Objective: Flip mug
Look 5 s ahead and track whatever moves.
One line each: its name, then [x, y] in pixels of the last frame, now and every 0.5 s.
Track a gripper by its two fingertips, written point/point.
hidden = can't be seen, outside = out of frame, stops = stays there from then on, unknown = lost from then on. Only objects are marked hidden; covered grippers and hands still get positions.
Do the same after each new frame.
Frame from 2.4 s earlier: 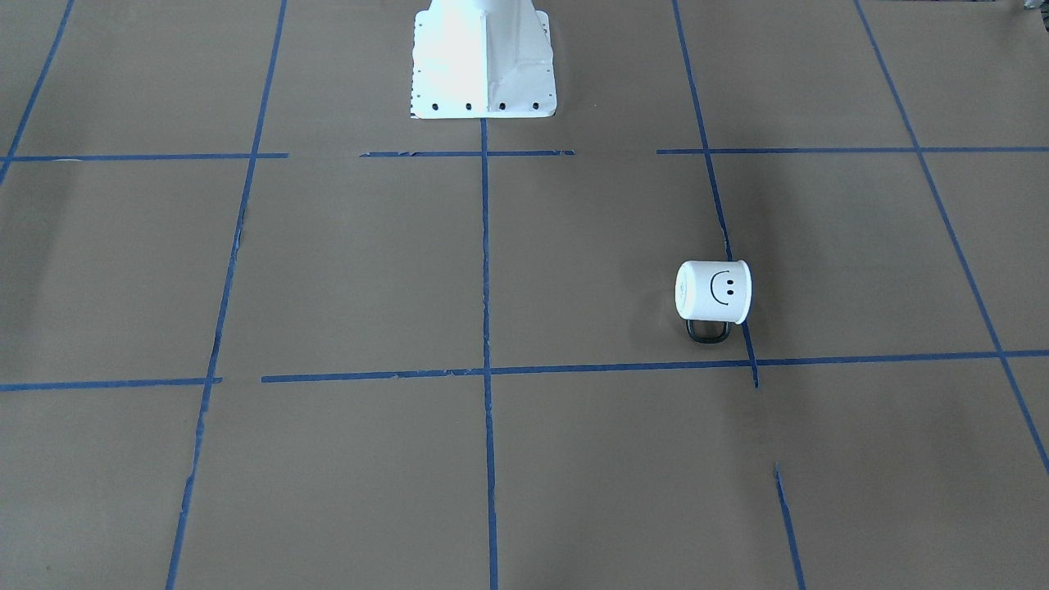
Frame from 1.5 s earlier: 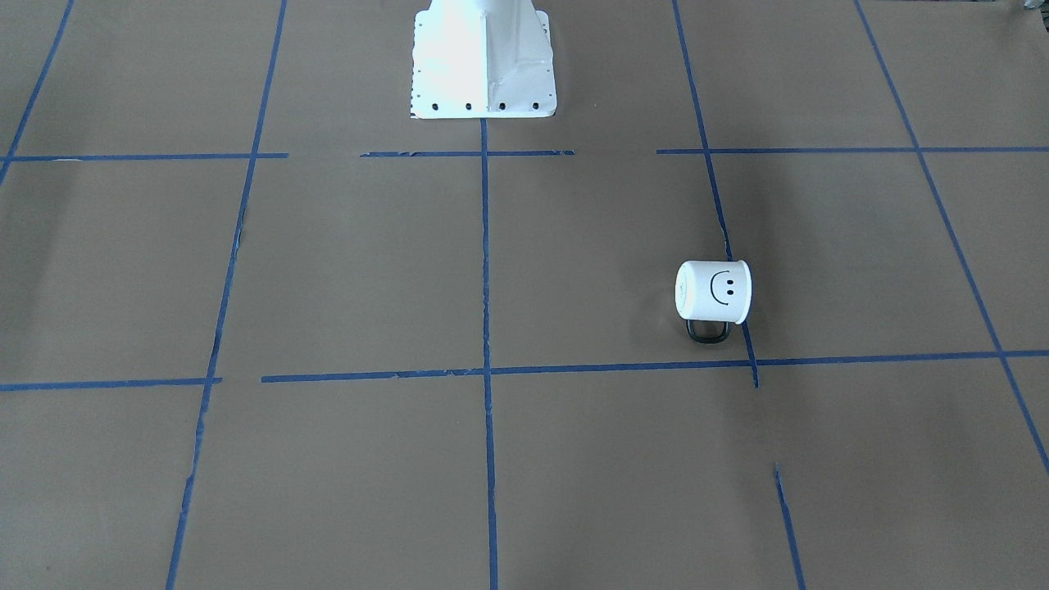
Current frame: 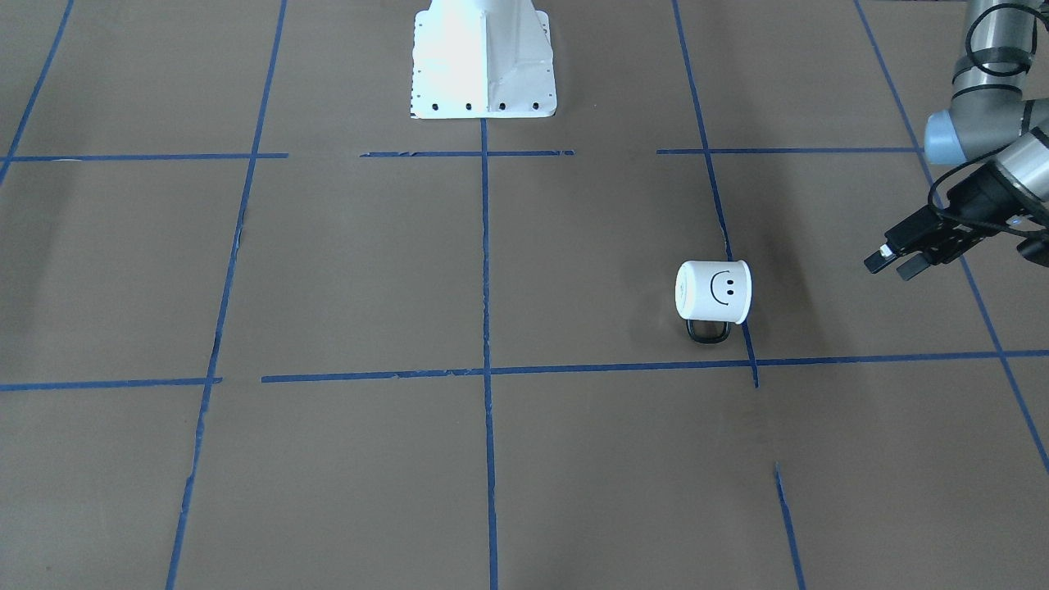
white smiley mug: [713, 295] [713, 295] [713, 295] [713, 295] [713, 295] [713, 295] [713, 295] [710, 293] [699, 293] [652, 303] [605, 313]
robot's left gripper: [900, 276]/[869, 268] [833, 281]/[810, 274] [780, 280]/[771, 268] [761, 278]/[760, 264] [763, 293]/[763, 280] [749, 291]/[750, 275] [729, 292]/[730, 276] [719, 292]/[719, 283] [714, 284]/[715, 283] [701, 273]/[701, 271] [630, 308]/[630, 307]

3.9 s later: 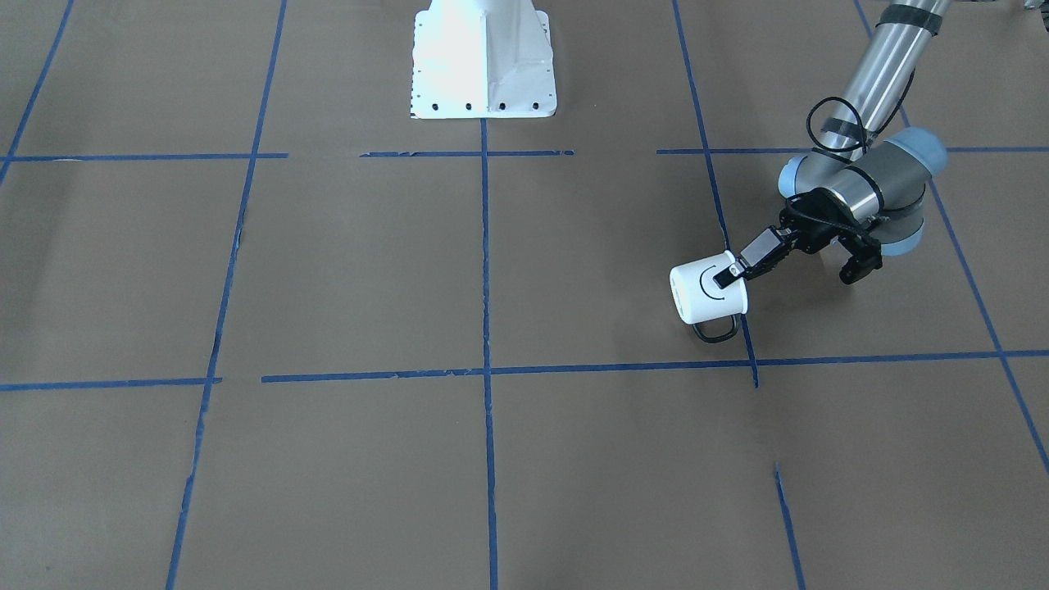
white smiley mug: [708, 292] [661, 301] [614, 311] [567, 321] [528, 307] [507, 300] [502, 300] [497, 300] stops
robot's left gripper: [715, 287]/[715, 286] [706, 272]/[707, 271] [648, 298]/[648, 297] [557, 318]/[554, 318] [500, 310]/[496, 311] [477, 297]/[473, 299] [472, 308]/[468, 309] stops

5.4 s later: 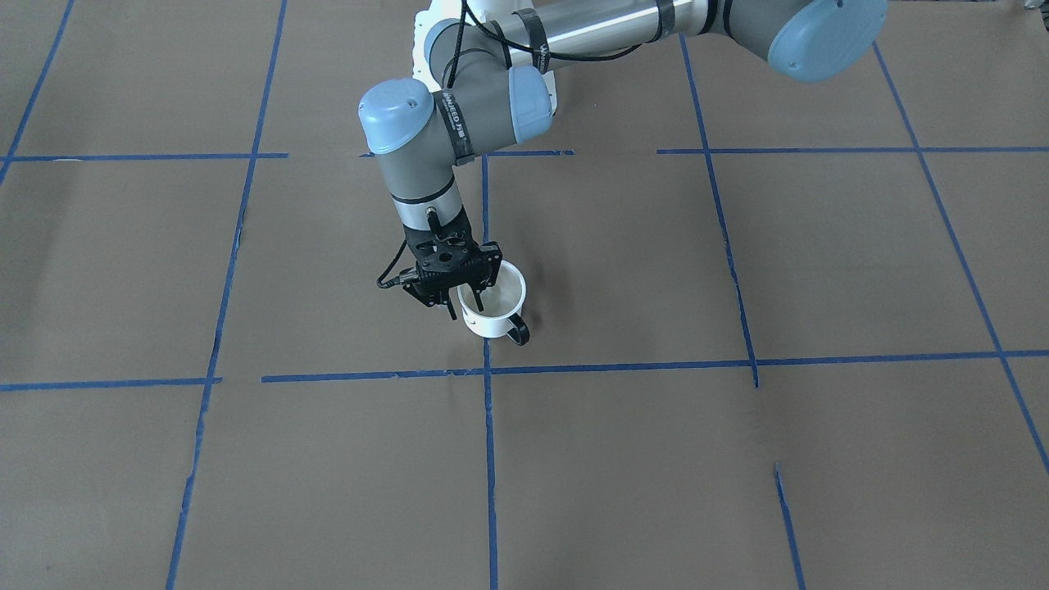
robot's left gripper: [478, 310]/[458, 317] [501, 286]/[441, 302] [588, 287]/[520, 300] [777, 286]/[704, 289] outside/[971, 241] outside outside outside outside outside outside

